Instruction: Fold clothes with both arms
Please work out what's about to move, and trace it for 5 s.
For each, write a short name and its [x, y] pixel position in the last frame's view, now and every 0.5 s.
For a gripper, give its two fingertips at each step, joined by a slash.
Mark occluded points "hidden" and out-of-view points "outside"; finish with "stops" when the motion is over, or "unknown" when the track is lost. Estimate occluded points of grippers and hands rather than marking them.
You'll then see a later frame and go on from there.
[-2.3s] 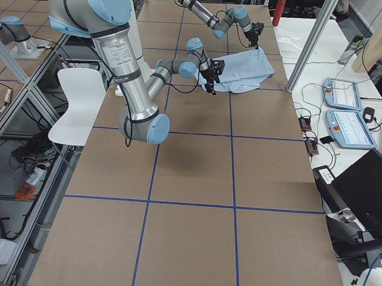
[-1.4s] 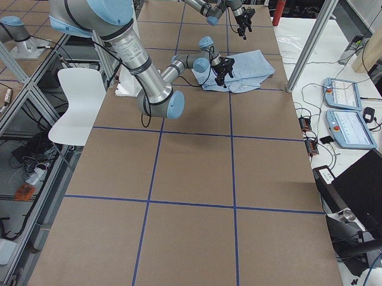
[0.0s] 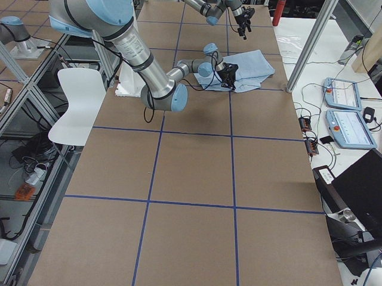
light blue shirt: [235, 72] [232, 79] [229, 85] stops
robot's right gripper: [235, 89]/[234, 91] [231, 87]/[230, 87] [222, 98]/[222, 99] [223, 97]/[220, 101] [216, 80]/[213, 90] [204, 80]/[206, 87] [197, 85]/[200, 89] stops

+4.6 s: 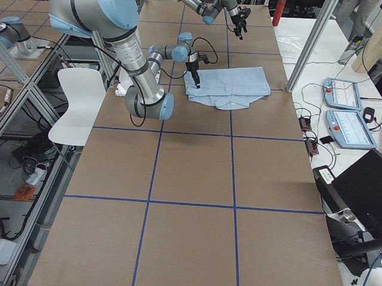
robot's right gripper: [197, 86]/[198, 88] [197, 87]/[198, 89] [198, 89]/[198, 90] [203, 93]/[203, 93] [202, 95]/[202, 95] [198, 83]/[199, 88] [196, 85]/[199, 89] [199, 88]/[200, 90] [201, 90]/[201, 90] [202, 98]/[202, 98] [196, 104]/[195, 106]

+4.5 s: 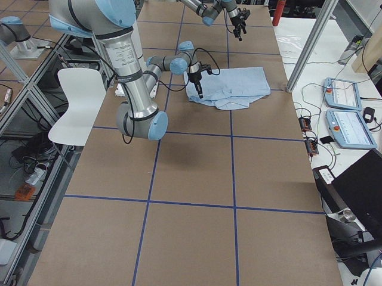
robot's left gripper: [245, 35]/[241, 42] [245, 35]/[241, 41] [244, 35]/[240, 41] [230, 46]/[227, 51] [209, 60]/[207, 65] [196, 68]/[195, 73] [192, 71]/[192, 75] [190, 72]/[189, 76] [187, 74]/[187, 77] stops
robot's right gripper: [202, 98]/[202, 98] [195, 104]/[195, 106] [201, 89]/[199, 98] [202, 86]/[200, 97] [201, 88]/[200, 100] [201, 89]/[199, 100] [201, 89]/[199, 101] [201, 90]/[199, 101] [201, 90]/[199, 101] [198, 89]/[195, 100] [191, 92]/[184, 100]

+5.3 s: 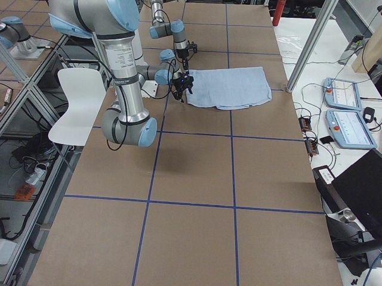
light blue shirt: [227, 88] [227, 88] [228, 88] [228, 88] [229, 88] [228, 87] [219, 84] [213, 82] [214, 84] [216, 84] [218, 85]
robot's left gripper: [188, 75]/[188, 75] [188, 73]/[188, 73] [188, 73]/[188, 73] [188, 73]/[188, 73] [188, 73]/[188, 73] [188, 72]/[188, 72] [183, 59]/[183, 59] [179, 45]/[179, 45] [198, 47]/[198, 48] [216, 57]/[216, 57] [226, 63]/[226, 64]
robot's right gripper: [191, 94]/[183, 102] [194, 93]/[186, 101] [195, 94]/[187, 101] [197, 94]/[189, 101] [196, 97]/[194, 98] [197, 93]/[197, 93] [192, 82]/[192, 82] [184, 70]/[183, 70] [198, 68]/[197, 68] [215, 75]/[215, 75] [223, 79]/[223, 80]

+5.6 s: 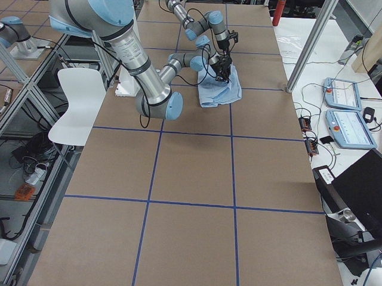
robot's left gripper: [230, 64]/[230, 64] [230, 64]/[230, 64] [231, 63]/[230, 65] [231, 59]/[229, 66] [230, 60]/[228, 67] [226, 62]/[224, 70] [224, 59]/[221, 67] [225, 53]/[221, 60] [226, 34]/[221, 40] [225, 12]/[219, 18] outside/[215, 2]
robot's right gripper: [230, 83]/[230, 83] [232, 85]/[232, 85] [234, 82]/[233, 85] [236, 76]/[231, 85] [230, 80]/[226, 90] [229, 82]/[225, 93] [228, 83]/[225, 94] [230, 86]/[227, 96] [235, 104]/[236, 116] [233, 142]/[239, 157] [209, 181]/[214, 201]

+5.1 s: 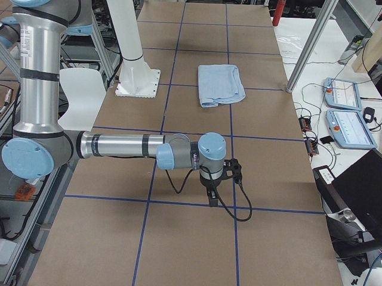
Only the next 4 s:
robot's right gripper: [208, 182]/[212, 202] [204, 185]/[205, 206] stops

